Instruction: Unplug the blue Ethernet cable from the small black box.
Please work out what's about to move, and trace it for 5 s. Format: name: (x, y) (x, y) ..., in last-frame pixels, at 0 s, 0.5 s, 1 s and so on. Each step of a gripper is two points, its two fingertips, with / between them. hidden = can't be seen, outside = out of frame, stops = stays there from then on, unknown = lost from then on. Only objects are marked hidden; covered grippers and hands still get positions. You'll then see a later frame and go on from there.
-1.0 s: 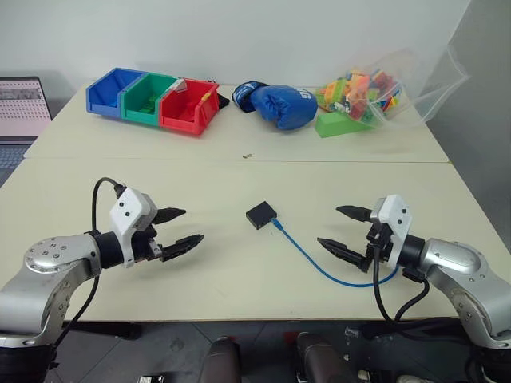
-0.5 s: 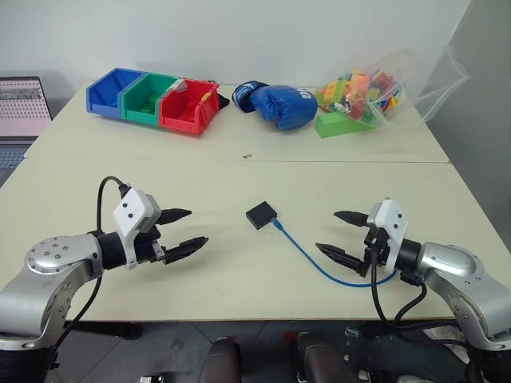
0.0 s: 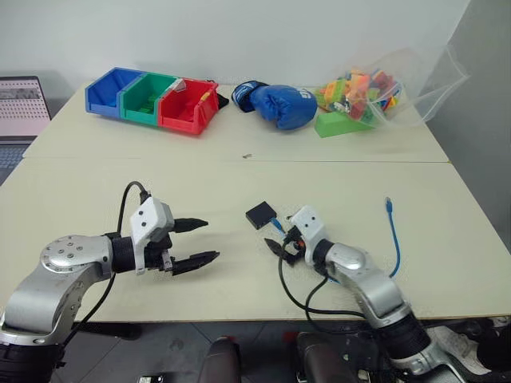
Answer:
small black box: (261, 215) (261, 215) (255, 213) (229, 219) (232, 218) (237, 223) (242, 235) (242, 240) (239, 241) stops
blue Ethernet cable: (347, 253) (347, 253) (345, 246) (337, 235) (338, 235) (340, 238) (345, 245) (344, 246) stops
left gripper: (208, 223)/(220, 253) (209, 227)/(220, 257) (215, 213)/(226, 237) (232, 207)/(238, 224) (234, 213)/(236, 220) (240, 219)/(240, 226) (246, 231)/(246, 239) (246, 235)/(245, 243) (243, 236)/(242, 244) stops
right gripper: (286, 219)/(264, 239) (277, 219)/(267, 228) (271, 212)/(268, 217) (248, 204)/(249, 213) (249, 203)/(251, 213) (254, 208)/(256, 224) (266, 212)/(262, 236) (265, 217)/(259, 239) (262, 223)/(256, 242) (259, 226)/(254, 243) (256, 232)/(254, 240)

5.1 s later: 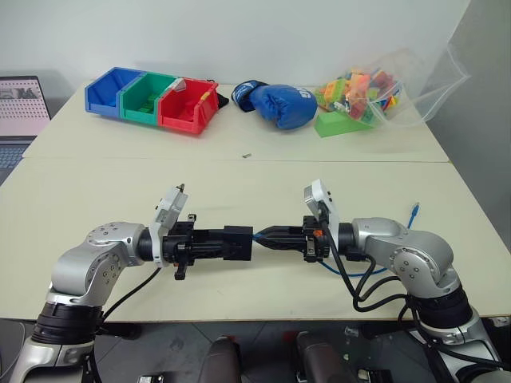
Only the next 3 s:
small black box: (237, 243) (230, 240) (221, 222) (213, 187) (189, 163) (189, 169) (189, 175)
blue Ethernet cable: (341, 247) (352, 251) (369, 236) (381, 228) stops
left gripper: (241, 238)/(240, 246) (234, 235)/(233, 243) (224, 218)/(225, 225) (214, 183)/(218, 190) (184, 161)/(194, 167) (165, 178)/(185, 186) (147, 195)/(175, 206)
right gripper: (255, 234)/(254, 239) (274, 235)/(272, 239) (309, 186)/(307, 189) (317, 170)/(310, 178) (288, 158)/(270, 185) (297, 173)/(279, 198) (307, 188)/(288, 212)

